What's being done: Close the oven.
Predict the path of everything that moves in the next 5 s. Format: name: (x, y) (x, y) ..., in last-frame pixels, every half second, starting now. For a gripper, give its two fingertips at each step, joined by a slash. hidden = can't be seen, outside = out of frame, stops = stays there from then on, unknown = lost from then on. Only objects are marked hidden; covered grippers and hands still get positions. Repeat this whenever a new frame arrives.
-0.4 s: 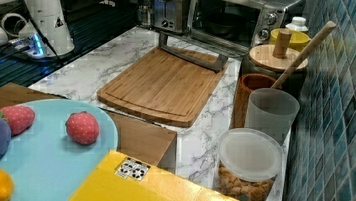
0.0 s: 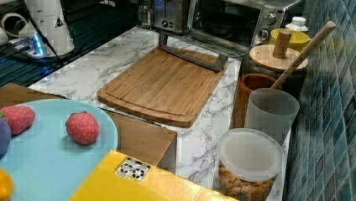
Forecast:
black robot gripper: outside outside outside (162, 11)/(189, 22) (162, 23)/(186, 31) (163, 36)/(184, 41) (167, 40)/(187, 44) (171, 44)/(189, 48) (172, 46)/(190, 49) stops

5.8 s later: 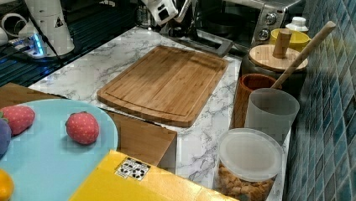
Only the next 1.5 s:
toaster oven door: (204, 42) (206, 38) (212, 30) (217, 24)

